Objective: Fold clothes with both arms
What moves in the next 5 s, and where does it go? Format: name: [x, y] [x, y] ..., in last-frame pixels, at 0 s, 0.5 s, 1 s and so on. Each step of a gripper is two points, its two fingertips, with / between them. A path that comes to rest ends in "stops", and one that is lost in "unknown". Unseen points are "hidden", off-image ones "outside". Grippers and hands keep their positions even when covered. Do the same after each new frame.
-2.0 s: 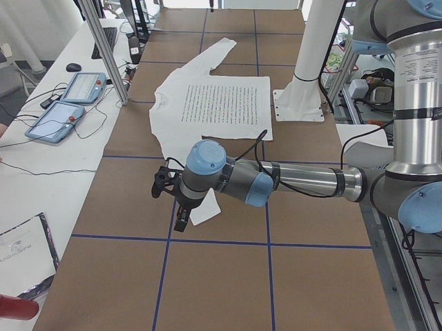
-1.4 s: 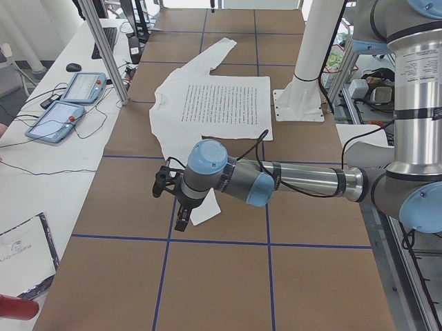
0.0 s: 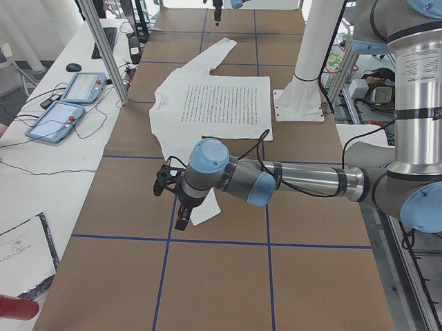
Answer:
robot's right gripper: [218, 26]/[220, 22] [222, 33]/[224, 28] [223, 35]/[226, 31] [223, 37]/[226, 32] [224, 38]/[226, 34] [225, 39]/[227, 35] [225, 40]/[227, 37] [225, 39]/[226, 38] [223, 37]/[223, 37] [216, 45]/[216, 44] [199, 58]/[199, 58]

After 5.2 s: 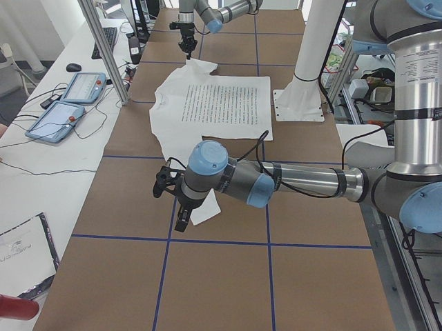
robot's left gripper: [179, 226]/[186, 202] [179, 227]/[187, 202] [180, 228]/[187, 203] [180, 228]/[188, 203] [180, 228]/[188, 203] [180, 228]/[188, 203] [180, 228]/[188, 203] [180, 228]/[188, 203] [181, 220]/[189, 197] [186, 219]/[191, 198] [188, 222]/[191, 205]
robot's right gripper: [190, 60]/[190, 60] [187, 73]/[187, 73] [194, 92]/[195, 92] [197, 99]/[197, 99] [197, 103]/[197, 103] [198, 105]/[198, 105] [198, 107]/[198, 106] [194, 108]/[200, 105] [188, 103]/[198, 100] [187, 86]/[198, 84] [188, 63]/[199, 62]

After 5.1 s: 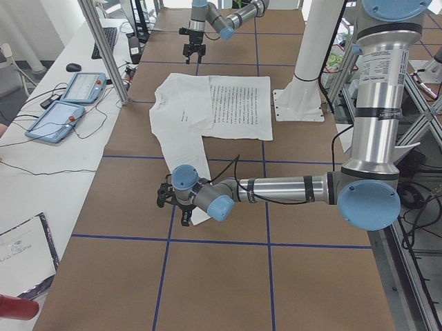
white long-sleeved shirt: [204, 121] [204, 121] [204, 121] [204, 121] [204, 121] [204, 120] [204, 119] [206, 115] [208, 110] [210, 106] [211, 103]
robot's left gripper: [188, 222]/[191, 206] [190, 222]/[191, 209] [193, 224]/[195, 213] [195, 225]/[196, 215] [196, 225]/[197, 217] [196, 217]/[196, 217] [195, 189]/[195, 189] [191, 132]/[191, 132] [196, 82]/[196, 82] [191, 53]/[191, 53] [196, 48]/[196, 47]

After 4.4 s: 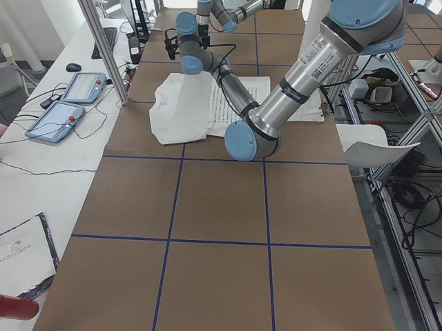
robot's left gripper: [193, 58]/[193, 58] [192, 46]/[192, 46] [205, 53]/[205, 53] [207, 60]/[207, 59] [213, 61]/[213, 61] [216, 64]/[215, 63] [216, 64]/[215, 58] [215, 74]/[213, 64] [208, 92]/[209, 82] [204, 113]/[205, 104] [204, 117]/[205, 108]
robot's right gripper: [195, 56]/[204, 54] [195, 56]/[204, 54] [194, 55]/[203, 53] [195, 55]/[203, 53] [193, 52]/[202, 50] [193, 51]/[202, 49] [193, 51]/[202, 49] [204, 58]/[212, 56] [230, 69]/[238, 66] [253, 73]/[261, 69] [262, 77]/[271, 73]

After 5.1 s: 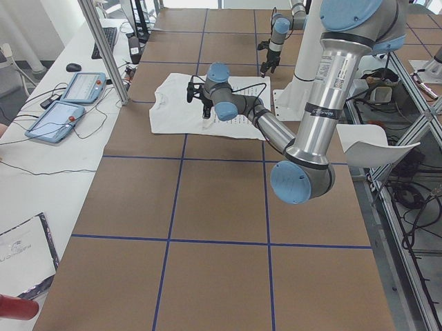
robot's left gripper: [204, 117]/[205, 108] [205, 118]/[205, 109] [205, 117]/[206, 108] [205, 116]/[206, 107] [205, 115]/[206, 106] [206, 118]/[207, 109] [210, 121]/[210, 111] [213, 125]/[212, 115] [231, 132]/[228, 123] [259, 135]/[255, 127] [269, 138]/[264, 129]
robot's right gripper: [263, 77]/[271, 73] [264, 79]/[272, 75] [266, 79]/[273, 76] [266, 79]/[272, 76] [267, 79]/[271, 77] [269, 79]/[271, 78] [271, 77]/[271, 77] stops

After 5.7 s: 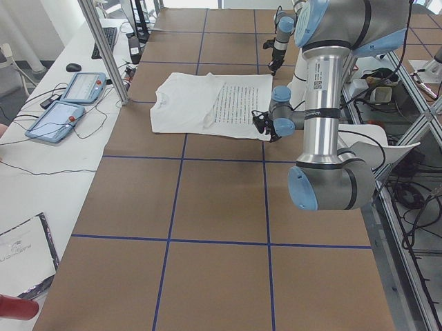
white long-sleeved shirt: [212, 105] [212, 105] [212, 105] [212, 105] [213, 104] [212, 103] [210, 103] [207, 102] [203, 102] [198, 102] [193, 102]
robot's left gripper: [271, 142]/[267, 134] [273, 143]/[269, 137] [274, 142]/[271, 137] [272, 139]/[272, 139] [274, 133]/[274, 133] [278, 118]/[278, 118] [277, 112]/[277, 112] [263, 105]/[263, 105] [235, 100]/[235, 100] [211, 103]/[211, 103] [194, 105]/[194, 105]
robot's right gripper: [273, 75]/[273, 75] [273, 75]/[273, 75] [273, 75]/[273, 75] [273, 75]/[273, 75] [273, 74]/[273, 74] [273, 71]/[273, 71] [272, 68]/[272, 68] [257, 58]/[257, 58] [243, 49]/[243, 49] [226, 50]/[227, 50] [211, 49]/[211, 49]

